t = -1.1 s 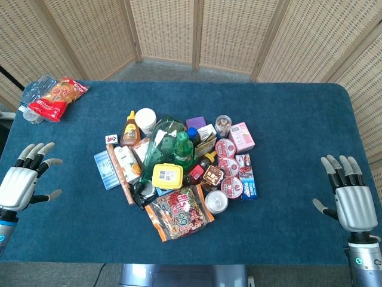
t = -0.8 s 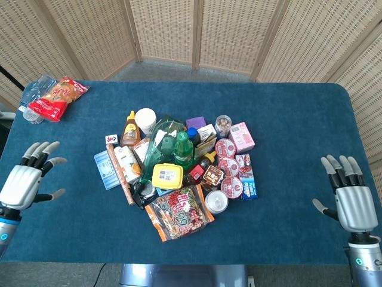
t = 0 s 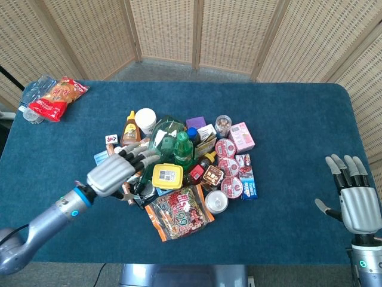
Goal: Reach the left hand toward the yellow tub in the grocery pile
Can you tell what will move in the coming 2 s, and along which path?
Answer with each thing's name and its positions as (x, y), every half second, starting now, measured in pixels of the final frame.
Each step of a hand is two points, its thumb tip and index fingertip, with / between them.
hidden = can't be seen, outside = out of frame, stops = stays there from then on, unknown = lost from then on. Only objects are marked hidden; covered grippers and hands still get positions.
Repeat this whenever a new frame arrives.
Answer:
yellow tub: (168, 176) (168, 176) (168, 176) (167, 179) (154, 175)
left robot hand: (133, 196)/(159, 157) (146, 196)/(180, 158) (154, 197)/(185, 167) (155, 195)/(182, 168) (147, 191)/(169, 160)

